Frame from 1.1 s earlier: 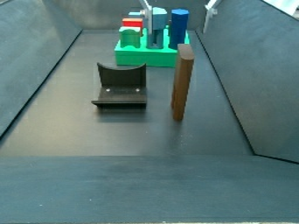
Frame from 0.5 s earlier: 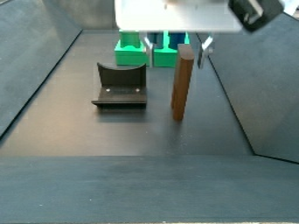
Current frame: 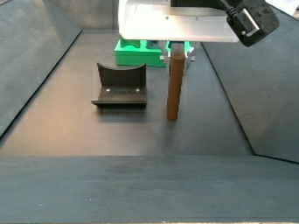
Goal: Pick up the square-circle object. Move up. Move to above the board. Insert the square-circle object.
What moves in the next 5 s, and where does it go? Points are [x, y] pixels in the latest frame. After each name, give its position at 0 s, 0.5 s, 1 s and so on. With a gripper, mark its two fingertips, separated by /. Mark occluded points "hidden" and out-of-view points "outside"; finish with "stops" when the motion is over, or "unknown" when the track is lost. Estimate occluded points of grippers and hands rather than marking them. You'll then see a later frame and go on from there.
brown square-circle peg: [175, 81] [176, 81] [178, 71] [178, 52] [176, 29] [177, 13] [180, 5] [177, 1] hidden hidden hidden
gripper: [166, 73]/[184, 74] [167, 73]/[185, 74] [165, 69]/[184, 70] [167, 42]/[188, 43] outside/[191, 4] outside outside outside outside outside outside

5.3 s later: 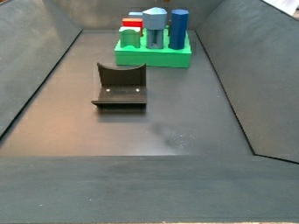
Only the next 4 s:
brown square-circle peg: [167, 0] [170, 3] [171, 5] [172, 6] [174, 7] [175, 13] [176, 15] [178, 16] [179, 17]
gripper: outside outside outside outside outside outside outside outside [179, 4]/[180, 7]

